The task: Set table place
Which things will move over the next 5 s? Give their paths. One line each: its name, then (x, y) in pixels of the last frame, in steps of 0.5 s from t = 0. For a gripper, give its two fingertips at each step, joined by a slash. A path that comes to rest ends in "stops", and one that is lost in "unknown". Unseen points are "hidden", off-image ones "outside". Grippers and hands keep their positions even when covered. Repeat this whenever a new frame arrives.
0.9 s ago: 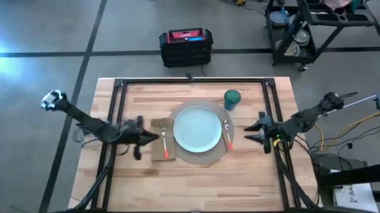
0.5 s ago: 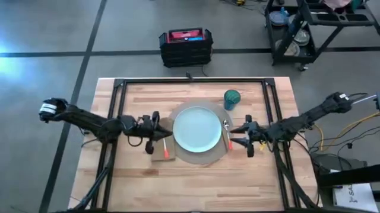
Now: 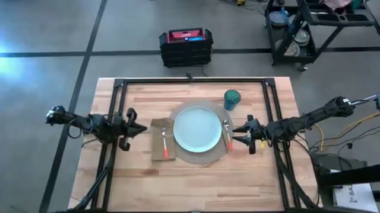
right gripper: (232, 131)/(232, 137) (232, 128)/(233, 135) (232, 125)/(233, 131) (235, 121)/(236, 128) (240, 120)/(240, 127) (238, 119)/(238, 126) (237, 118)/(236, 124) (237, 116)/(236, 123) (237, 116)/(236, 124) (235, 119)/(235, 127) (234, 121)/(234, 129)

